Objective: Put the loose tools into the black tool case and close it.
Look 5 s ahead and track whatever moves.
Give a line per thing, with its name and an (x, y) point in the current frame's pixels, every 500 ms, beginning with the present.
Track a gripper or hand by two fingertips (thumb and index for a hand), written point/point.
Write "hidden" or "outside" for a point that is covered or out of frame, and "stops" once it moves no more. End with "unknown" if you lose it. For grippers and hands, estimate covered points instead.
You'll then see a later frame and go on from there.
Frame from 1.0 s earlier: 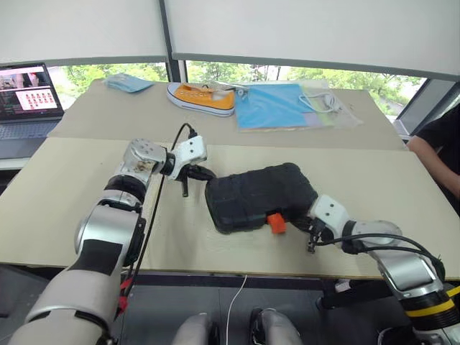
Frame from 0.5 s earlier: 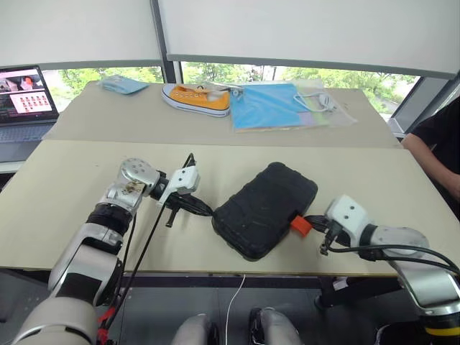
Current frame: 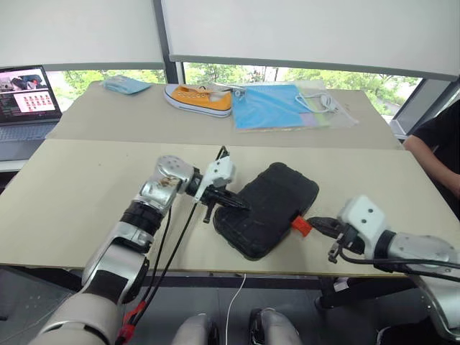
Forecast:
left gripper: (251, 208)/(249, 210) (255, 204)/(254, 207) (258, 203)/(257, 205) (259, 201)/(257, 203) (258, 200)/(257, 202) (257, 199)/(256, 201) stops
right gripper: (307, 219)/(306, 221) (299, 221)/(298, 224) (295, 216)/(295, 218) (305, 216)/(305, 218) (305, 230)/(298, 236) (293, 229)/(293, 232) (297, 222)/(294, 227) (302, 217)/(293, 227) (302, 219)/(291, 234) (304, 224)/(295, 233) (306, 222)/(296, 233)
human hand: outside outside outside (441, 161)/(440, 175) (440, 160)/(441, 173) (440, 162)/(443, 173) (441, 164)/(444, 175) (444, 166)/(448, 177) stops

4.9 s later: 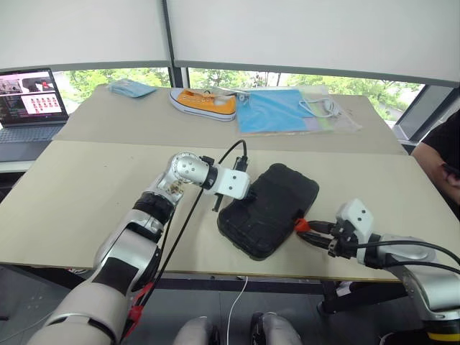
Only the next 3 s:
right gripper: (305, 224)/(296, 233) (306, 217)/(294, 233) (310, 230)/(307, 235) (301, 231)/(300, 233) (299, 230)/(298, 232) (299, 225)/(298, 227) (299, 217)/(298, 219)

